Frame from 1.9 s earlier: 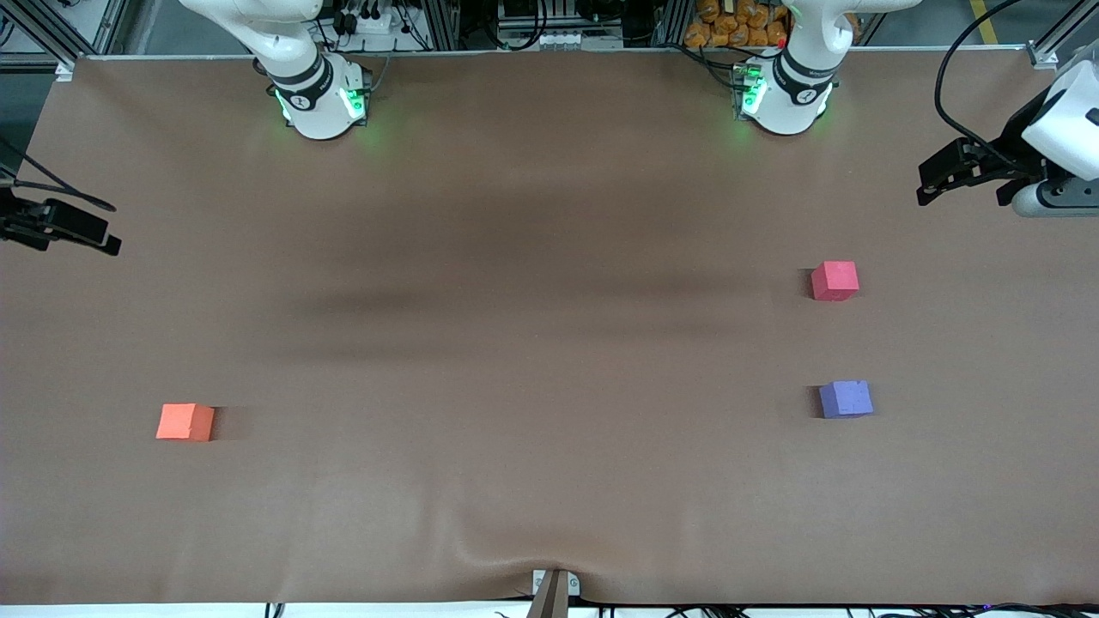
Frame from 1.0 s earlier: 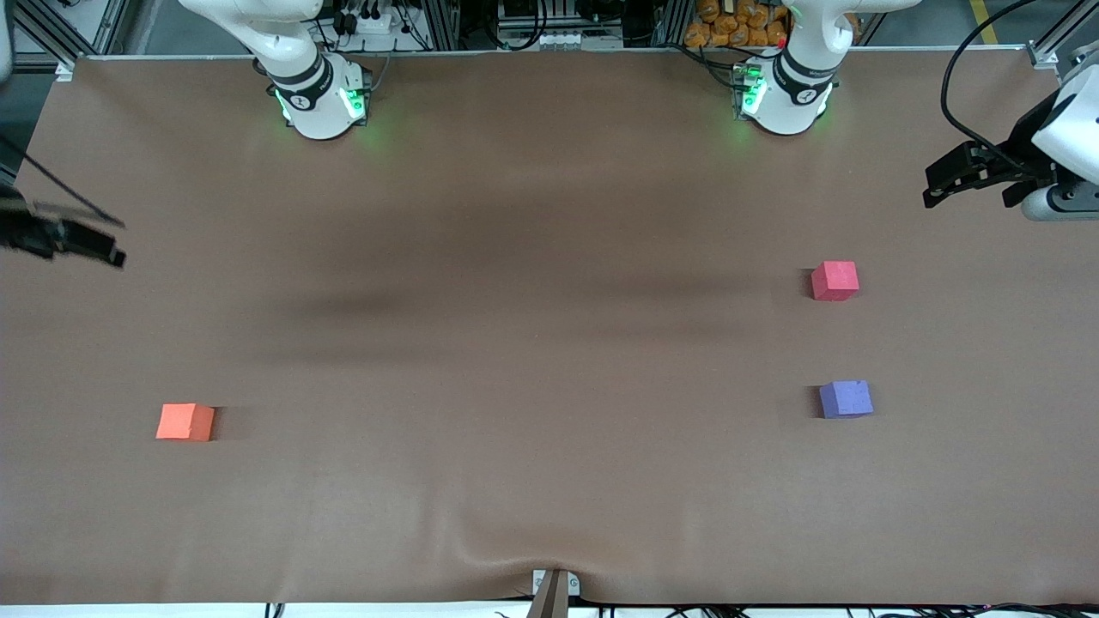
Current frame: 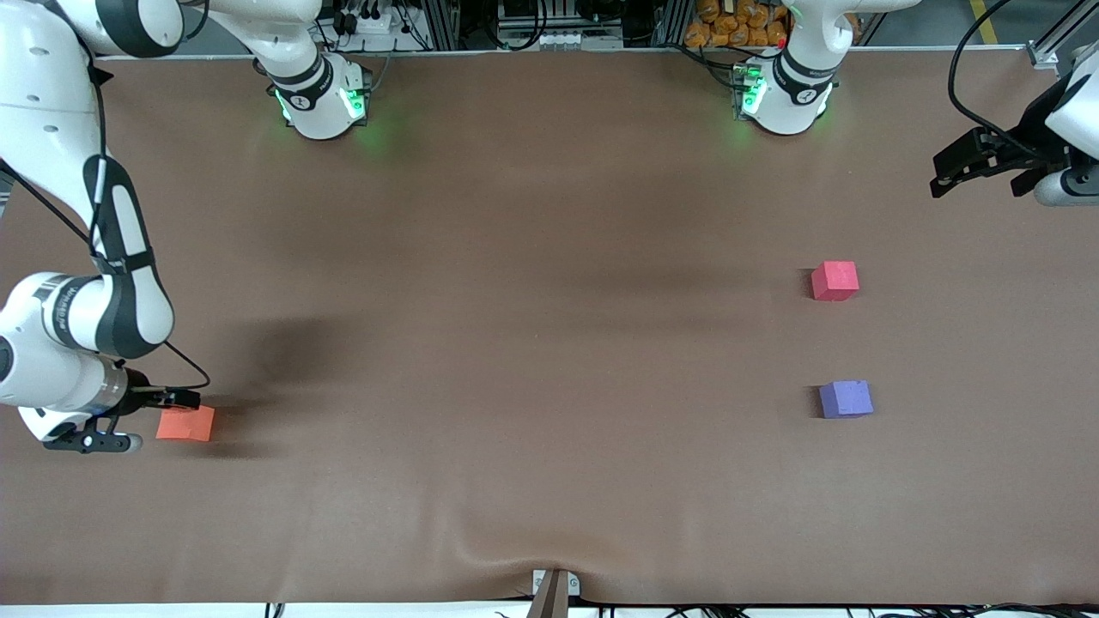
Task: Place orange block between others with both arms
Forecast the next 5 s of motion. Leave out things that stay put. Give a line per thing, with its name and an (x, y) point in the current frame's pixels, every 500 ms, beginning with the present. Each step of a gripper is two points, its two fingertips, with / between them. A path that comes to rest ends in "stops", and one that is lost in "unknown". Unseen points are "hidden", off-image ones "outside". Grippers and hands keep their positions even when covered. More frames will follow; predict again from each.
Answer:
orange block: (186, 422) (186, 422) (185, 423) (183, 426) (190, 424) (246, 411) (427, 379) (503, 347) (530, 337) (546, 332) (544, 335)
robot's left gripper: (936, 192)/(1010, 190) (937, 191)/(1011, 189) (936, 192)/(1010, 190) (936, 193)/(1010, 191) (935, 198)/(1008, 196) (920, 205)/(992, 203) (915, 210)/(986, 209) (906, 211)/(976, 211) (896, 213)/(966, 214) (896, 208)/(967, 209) (909, 210)/(982, 209)
robot's right gripper: (145, 401)/(193, 404) (149, 416)/(198, 413) (156, 423)/(204, 419) (165, 424)/(193, 422) (162, 425)/(191, 422) (224, 414)/(253, 405) (411, 383)/(437, 374) (489, 339)/(515, 335) (534, 318)/(559, 318) (533, 324)/(558, 327) (529, 330)/(554, 334)

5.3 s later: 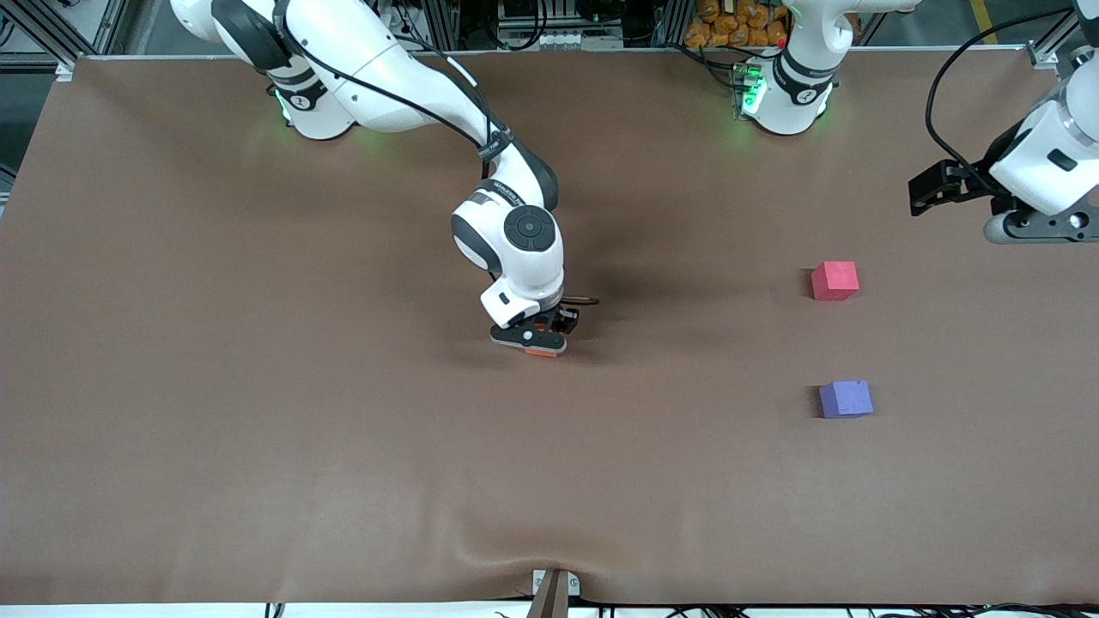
orange block: (543, 336) (543, 336) (543, 336) (543, 336) (543, 336) (543, 336) hidden hidden (543, 336) (543, 336) (571, 343)
robot's left gripper: (915, 210)/(989, 208) (938, 232)/(1011, 227) (837, 269)/(905, 274) (720, 317)/(779, 324) (633, 326)/(686, 339) (561, 331)/(611, 342) (521, 338)/(569, 341) (520, 335)/(567, 338) (523, 334)/(568, 337) (525, 335)/(563, 338) (538, 354)/(564, 355)
robot's right gripper: (529, 331)/(554, 334) (519, 327)/(563, 334) (515, 337)/(561, 344) (459, 357)/(509, 361) (342, 363)/(399, 360) (204, 317)/(268, 315) (91, 267)/(156, 264) (63, 225)/(131, 223) (51, 210)/(119, 210) stops

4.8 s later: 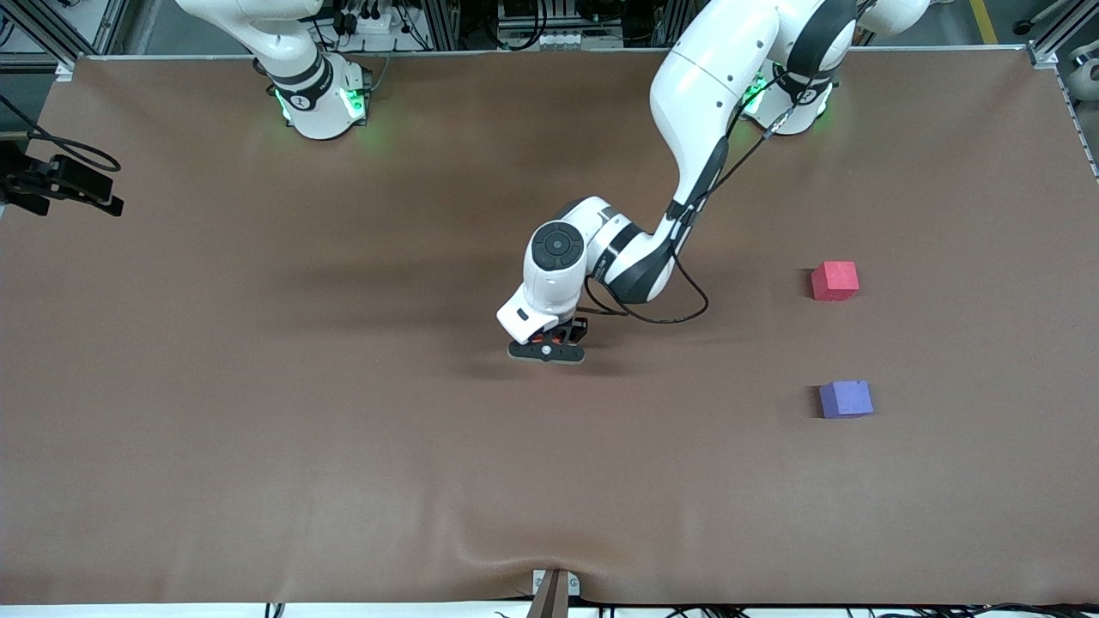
orange block: (543, 336) (603, 351) (680, 344) (753, 332) (789, 331) (813, 333) (829, 332) (837, 333) stops
robot's left gripper: (530, 340)/(558, 342) (573, 373)/(601, 372) (669, 338)/(698, 338) (744, 331)/(772, 333) (781, 327)/(809, 331) (801, 332)/(829, 336) (822, 329)/(849, 332) (829, 331)/(856, 334) (828, 335)/(854, 338) stops

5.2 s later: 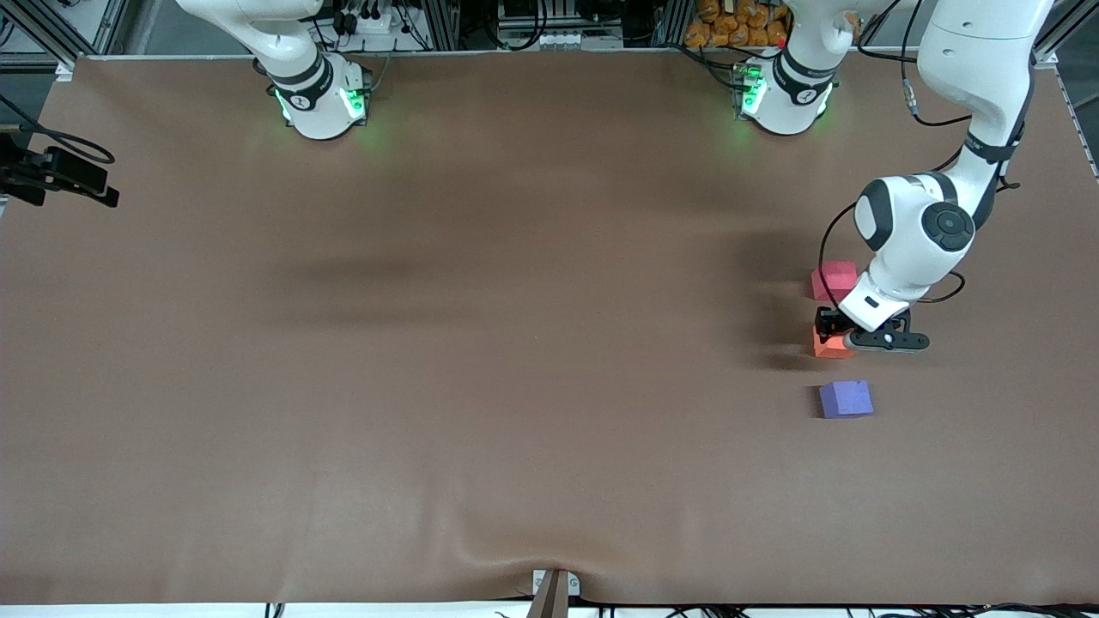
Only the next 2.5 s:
robot's left gripper: (825, 341)/(850, 342) (817, 339)/(862, 341) (824, 339)/(872, 343) (860, 308)/(917, 317) (907, 255)/(974, 261) (911, 205)/(983, 208)

